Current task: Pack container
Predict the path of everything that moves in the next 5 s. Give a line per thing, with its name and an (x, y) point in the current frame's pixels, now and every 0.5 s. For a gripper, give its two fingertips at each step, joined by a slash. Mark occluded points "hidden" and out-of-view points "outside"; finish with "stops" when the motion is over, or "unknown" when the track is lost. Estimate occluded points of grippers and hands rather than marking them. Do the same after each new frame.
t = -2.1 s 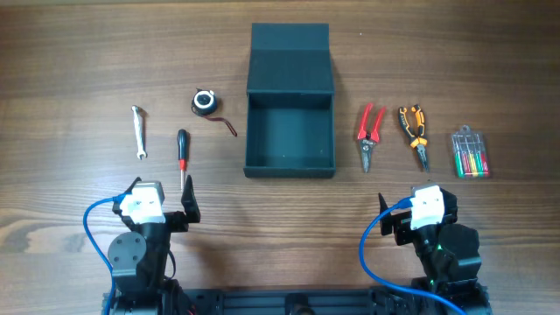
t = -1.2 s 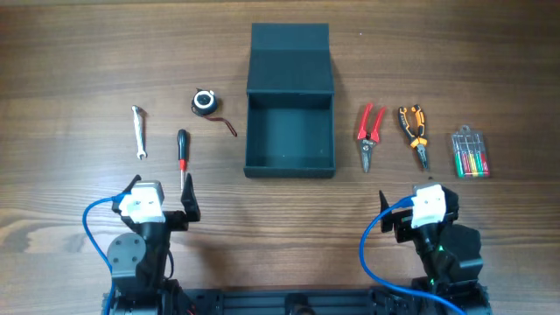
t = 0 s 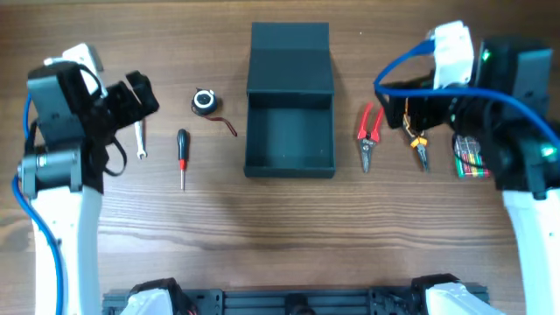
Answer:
clear case of colorful mini screwdrivers: (470, 153) (470, 153) (470, 153) (470, 153) (470, 152) (469, 149) (469, 146) (381, 111) (291, 97) (295, 123) (300, 116)
robot's left gripper: (100, 101)/(146, 82) (88, 107)/(132, 85) stops
robot's right gripper: (379, 86)/(429, 70) (461, 78)/(508, 84) (447, 127)/(486, 125) (459, 140)/(497, 144) (448, 151)/(486, 154) (449, 149)/(478, 152) (450, 152)/(477, 155) (410, 63)/(442, 58) (274, 126)/(283, 97) (281, 136)/(284, 107) (285, 123)/(288, 95)

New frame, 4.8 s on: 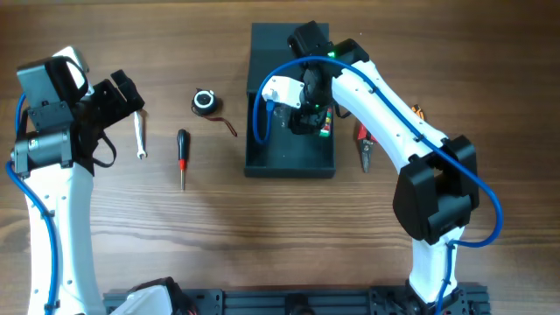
clear case of colorful mini screwdrivers: (304, 119) (294, 111) (301, 123) stops
robot's right gripper: (295, 131)/(299, 104) (284, 124)/(286, 96) (295, 136)/(297, 110) (297, 137)/(303, 100) (296, 136)/(314, 104) (393, 65)/(438, 58) (400, 139)/(430, 143) (405, 141)/(430, 143) (403, 147)/(429, 147) (400, 139)/(427, 136) (401, 136)/(424, 134)

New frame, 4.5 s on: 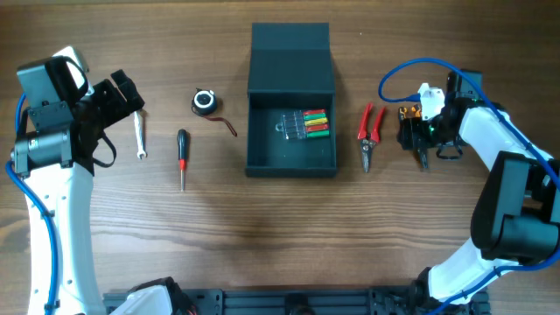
orange and black pliers: (416, 136) (416, 136) (416, 136) (418, 132) (422, 114) (351, 93) (318, 113) (298, 142) (291, 157) stops
robot's right gripper: (400, 139)/(427, 136) (401, 136)/(424, 134) (405, 139)/(426, 137) (409, 137)/(424, 136) (416, 115)/(431, 115) (354, 83)/(369, 72) (290, 140)/(290, 123) (291, 163)/(290, 149) (295, 156)/(296, 134) (364, 47)/(399, 36) (381, 117)/(403, 132)

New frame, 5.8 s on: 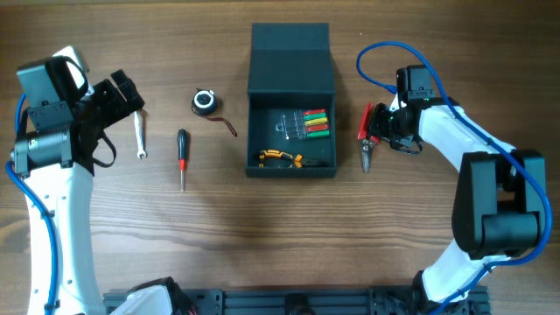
red-handled snips: (369, 136) (376, 141) (381, 146) (342, 141) (291, 133) (289, 146) stops
robot's left gripper: (88, 107)/(132, 85) (88, 107)/(132, 85) (88, 107)/(132, 85) (88, 107)/(132, 85) (88, 108)/(132, 85) (88, 107)/(132, 85) (88, 107)/(132, 85) (88, 107)/(132, 85) (117, 110)/(158, 91) (171, 95)/(211, 94) (175, 87)/(212, 91)
robot's right gripper: (370, 128)/(383, 134) (379, 134)/(387, 137) (389, 138)/(392, 139) (382, 80)/(385, 80) (280, 125)/(279, 122) (278, 144)/(278, 140) (286, 136)/(287, 128) (406, 25)/(441, 29) (436, 55)/(476, 77) (437, 50)/(477, 72) (437, 49)/(477, 71)

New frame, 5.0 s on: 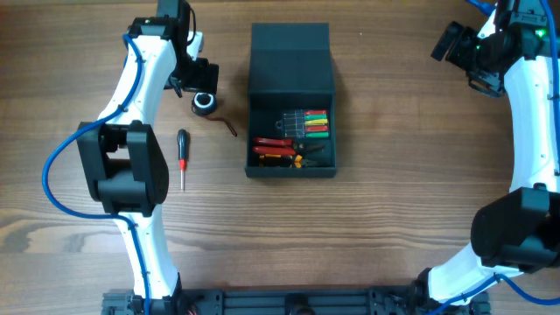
round black and white tape measure with strap: (206, 104) (206, 104) (206, 104) (206, 104) (206, 104) hidden hidden hidden hidden hidden (263, 116)
robot's left gripper: (175, 87)/(212, 91) (188, 98)/(223, 103) (191, 103)/(223, 108) (195, 107)/(218, 110) (199, 107)/(213, 109) (190, 71)/(208, 75) (288, 102)/(302, 114) (262, 120)/(276, 129) (254, 117)/(275, 128) (254, 117)/(273, 126) (127, 98)/(161, 97)

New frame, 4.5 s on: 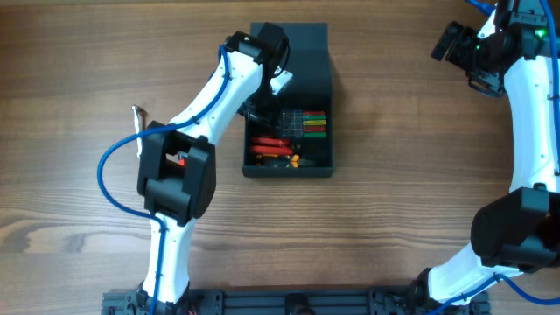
small silver wrench: (139, 132) (139, 132) (139, 132) (139, 132) (139, 132) (139, 133) hidden hidden hidden hidden (283, 158)
robot's left gripper: (255, 118)/(273, 127) (133, 93)/(168, 94) (117, 120)/(145, 113) (126, 116)/(151, 112) (129, 116)/(149, 112) (138, 113)/(139, 113) (157, 93)/(159, 93) (266, 95)/(267, 96) (298, 136)/(299, 137) (307, 145)/(308, 147) (303, 133)/(311, 168)

